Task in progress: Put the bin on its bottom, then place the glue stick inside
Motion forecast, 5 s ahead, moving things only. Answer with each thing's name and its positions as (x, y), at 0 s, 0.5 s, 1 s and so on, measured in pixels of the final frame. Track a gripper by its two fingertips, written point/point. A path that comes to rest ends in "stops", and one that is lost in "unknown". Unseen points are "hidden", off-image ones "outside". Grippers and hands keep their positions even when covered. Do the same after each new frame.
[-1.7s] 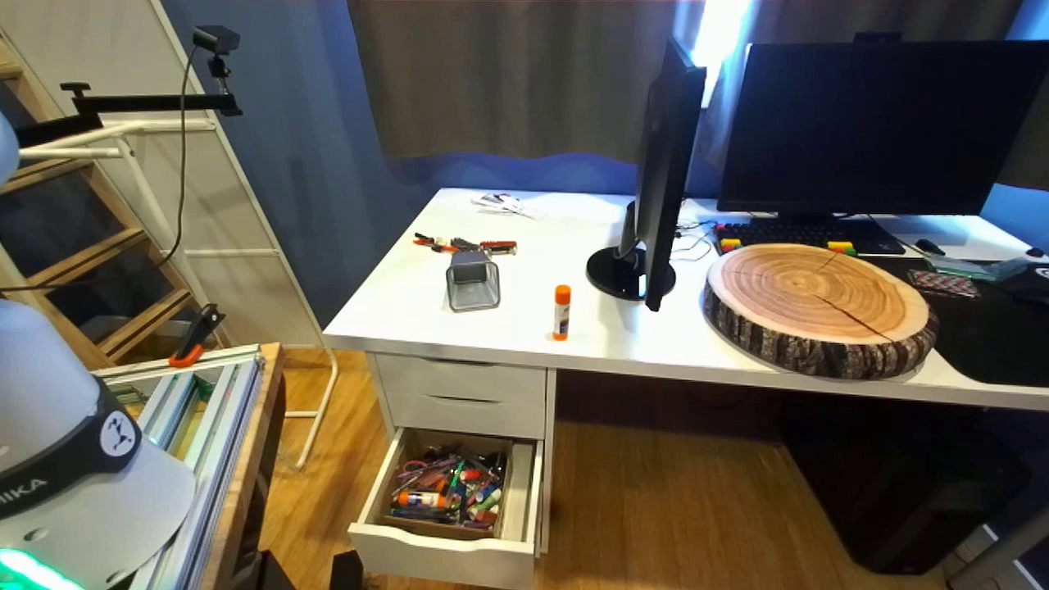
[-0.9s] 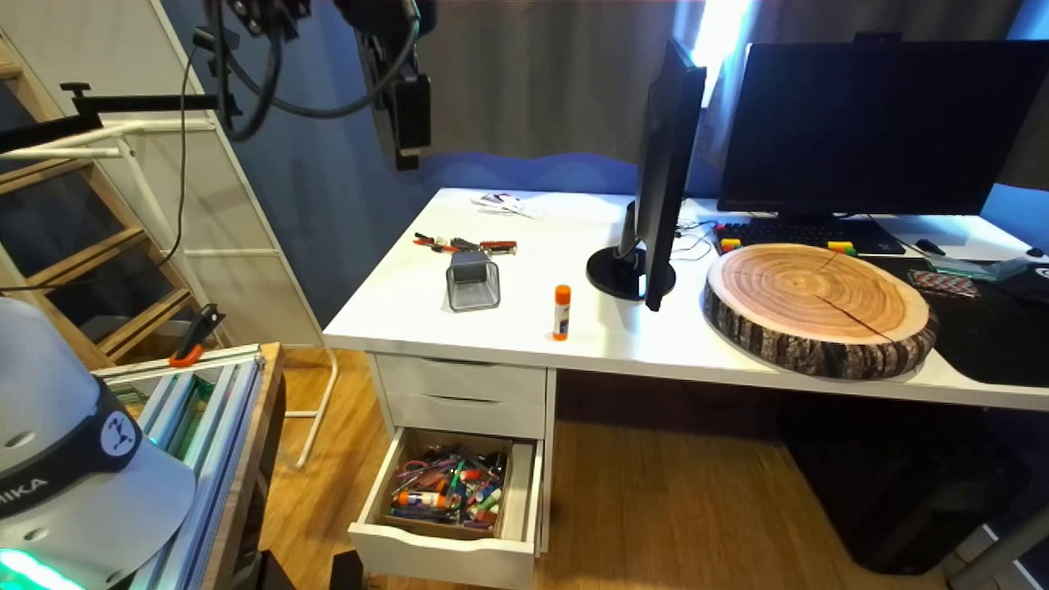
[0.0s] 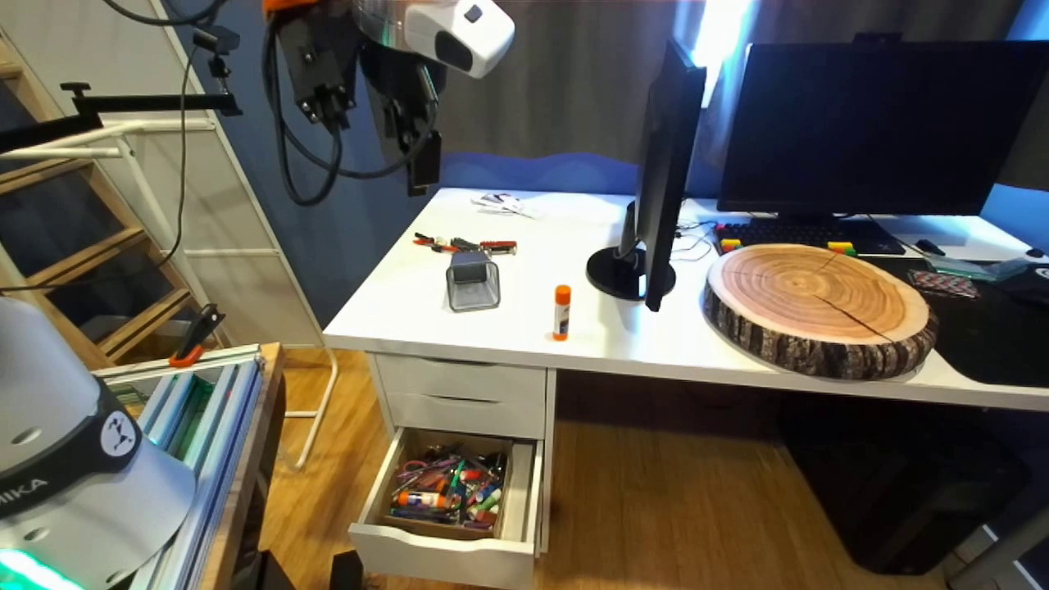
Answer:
gray mesh bin: (472, 282) (472, 282) (472, 282) (472, 282) (472, 282) (473, 282) (479, 271) (483, 261) (482, 265) (484, 270) (490, 279)
gripper: (418, 194)/(397, 141) (427, 219)/(407, 166) (450, 241)/(433, 192) (469, 262)/(456, 217) (476, 278)/(466, 234) (476, 274)/(472, 252) (484, 258)/(483, 254) (481, 235)/(480, 232) (472, 236)/(470, 234) (482, 239)/(480, 237) (486, 249)/(485, 247)

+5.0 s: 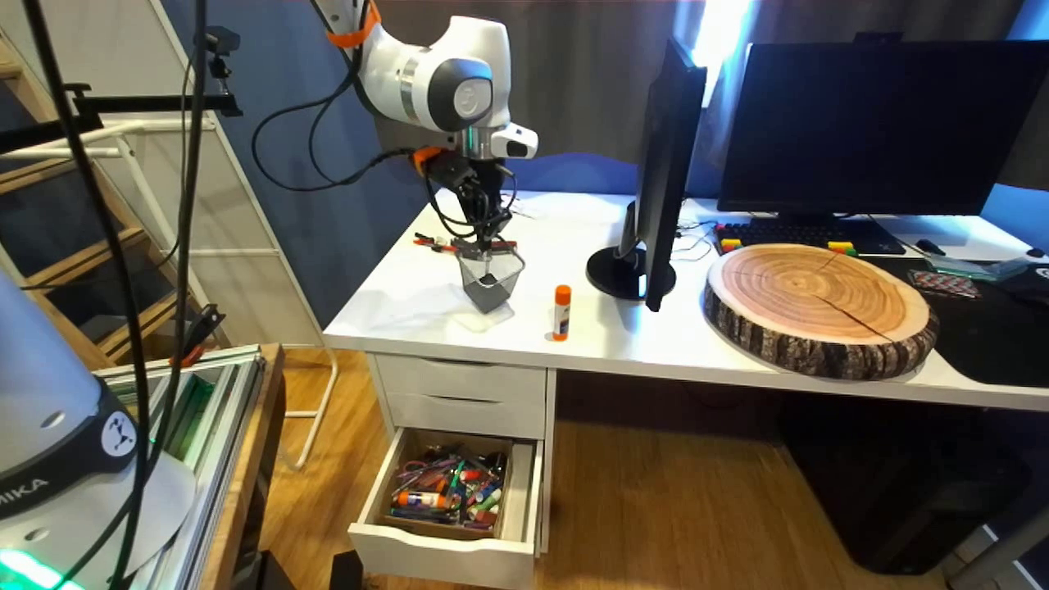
orange and white glue stick: (562, 313) (562, 313) (562, 313) (562, 313) (562, 313) (562, 313) (562, 313) (562, 314) (558, 283) (540, 232) (511, 224)
gripper: (486, 249)/(485, 247) (496, 251)/(486, 244) (526, 234)/(502, 215) (553, 247)/(529, 224) (555, 280)/(529, 255) (560, 303)/(533, 278) (572, 304)/(549, 283) (570, 305)/(561, 297) (567, 279)/(557, 272) (550, 216)/(539, 212) (514, 202)/(502, 199)

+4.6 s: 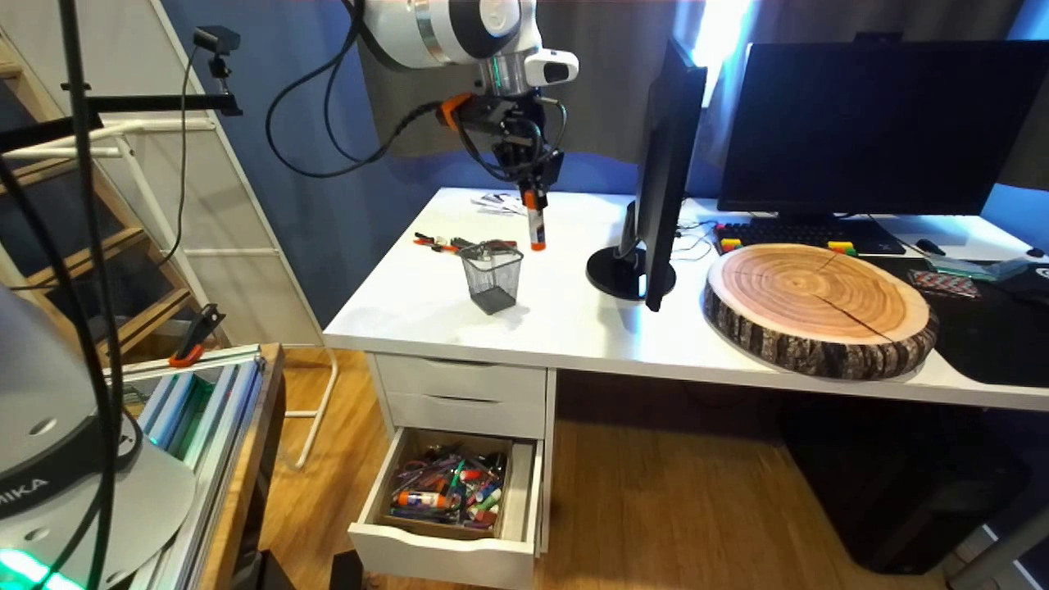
orange and white glue stick: (536, 221) (505, 225) (488, 243) (485, 260) (487, 268) (491, 273) (495, 279) stops
gripper: (543, 208)/(532, 204) (509, 206)/(497, 202) (498, 234)/(487, 229) (495, 251)/(485, 245) (496, 255)/(486, 249) (499, 258)/(489, 252) (505, 265)/(495, 259) (505, 268)/(491, 261) (524, 252)/(493, 238) (528, 221)/(494, 206) (493, 194)/(457, 177)

